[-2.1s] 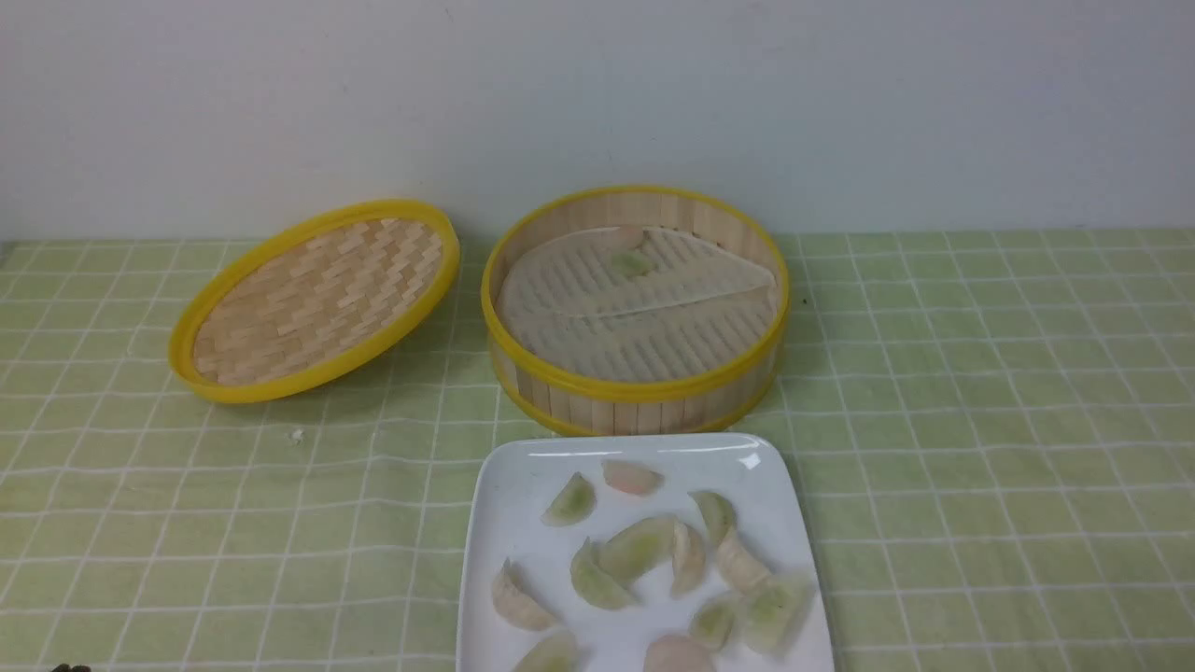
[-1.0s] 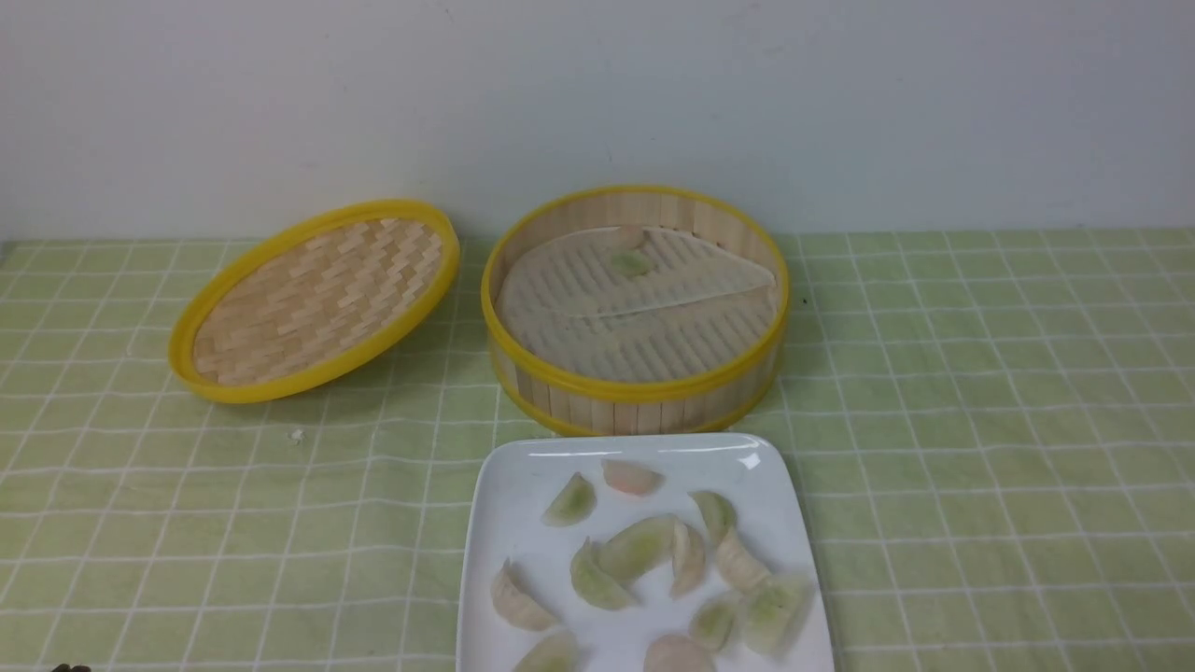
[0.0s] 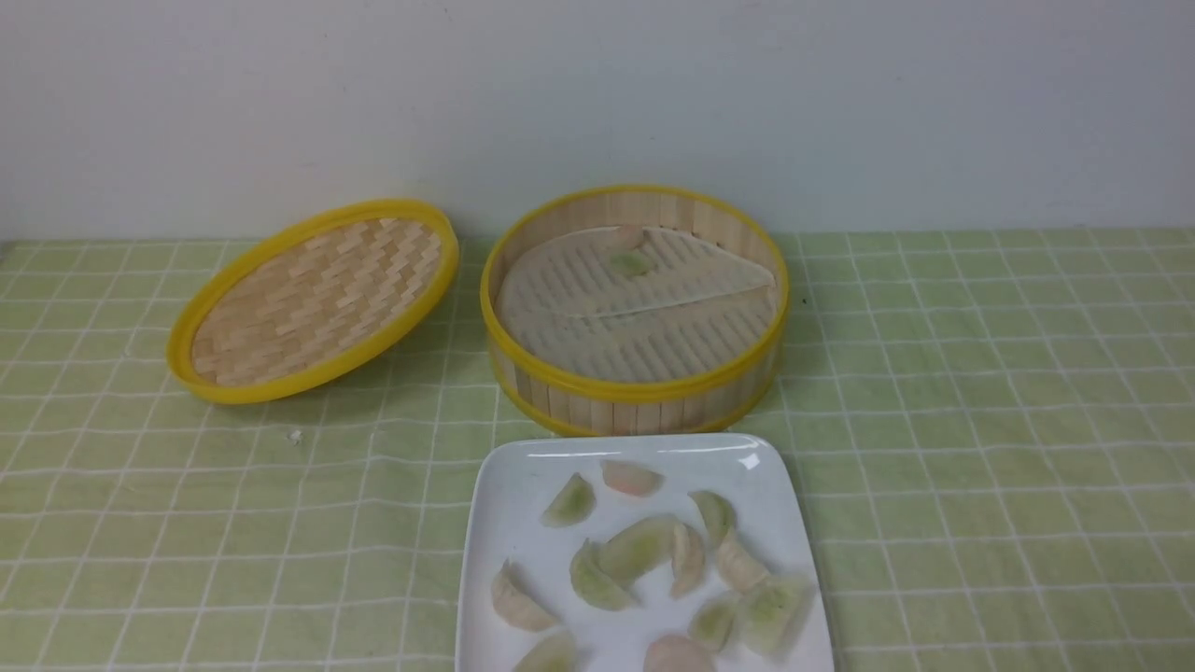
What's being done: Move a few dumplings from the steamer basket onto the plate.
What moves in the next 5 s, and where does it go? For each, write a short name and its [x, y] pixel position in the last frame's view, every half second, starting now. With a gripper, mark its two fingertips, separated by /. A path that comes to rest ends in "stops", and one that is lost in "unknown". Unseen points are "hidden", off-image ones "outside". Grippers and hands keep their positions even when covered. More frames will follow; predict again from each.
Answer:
green dumpling: [631, 263] [631, 263] [631, 263] [631, 263] [631, 263] [631, 263] hidden hidden hidden [509, 231] [522, 466]
robot's left gripper: outside [180, 375]/[180, 375] [389, 191]/[389, 191] [560, 96]/[560, 96] [591, 198]/[591, 198] [614, 227]/[629, 240] [609, 236]/[643, 268] [604, 222]/[613, 234] [574, 189]/[584, 201] [526, 169]/[543, 174] [551, 513]/[567, 524]

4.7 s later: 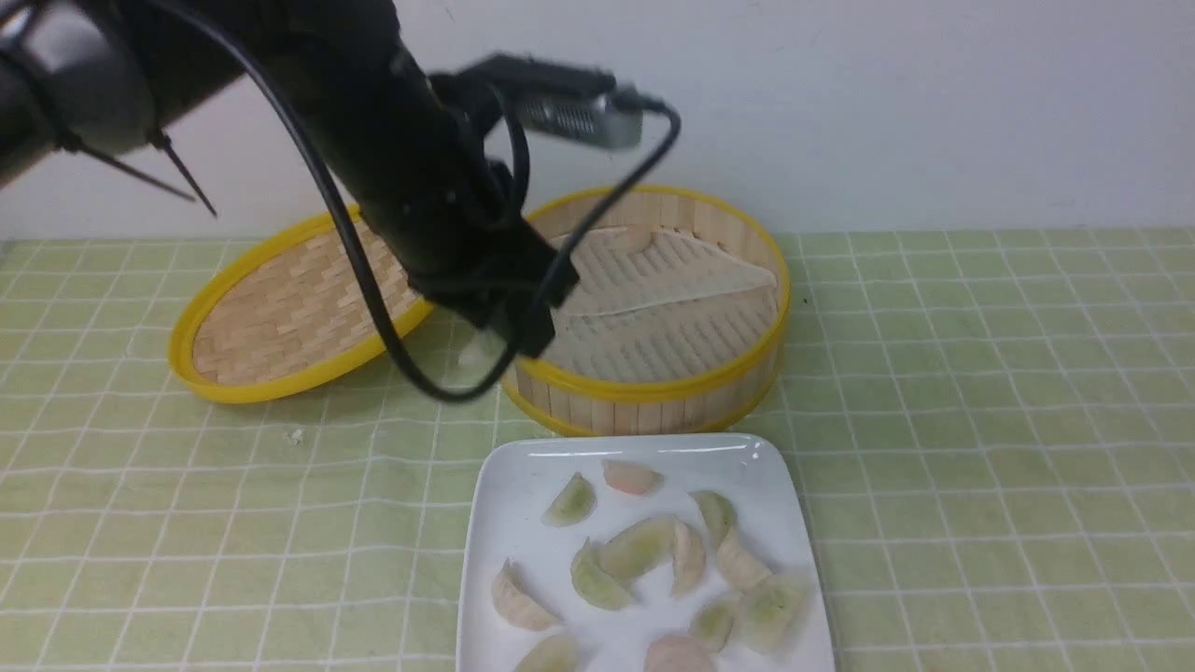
green dumpling: [484, 349] [547, 544] [559, 596] stops
pink dumpling: [631, 239] [631, 239] [631, 239] [631, 239] [631, 239] [631, 237] [633, 228] [633, 149] [612, 2] hidden hidden
robot's left gripper: [524, 345]/[542, 352] [543, 531]/[569, 551] [563, 330]/[571, 336] [608, 195]/[609, 195] [619, 219]/[620, 220] [620, 226]/[637, 247] [624, 232]/[634, 242] [624, 147]/[633, 157] outside [517, 286]/[535, 294] [536, 508]/[551, 517]

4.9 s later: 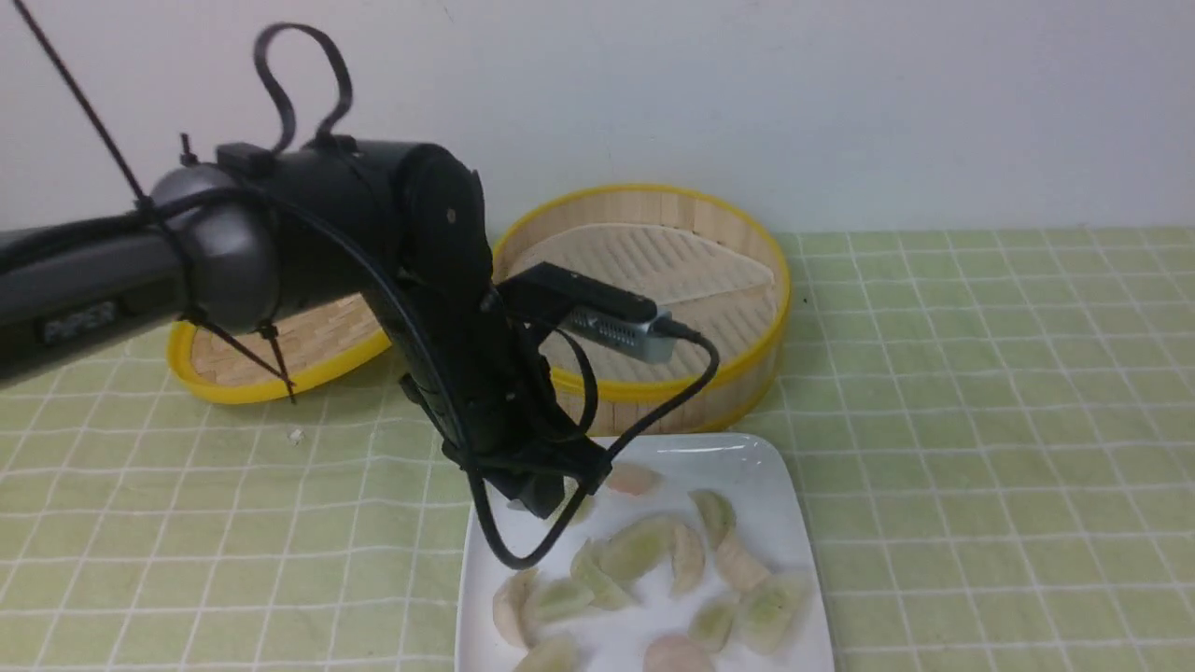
robot's left gripper: [536, 495]/[551, 503] [528, 479]/[582, 506] [519, 316]/[519, 316] [250, 318]/[250, 318] outside outside [72, 657]/[72, 657] outside stops

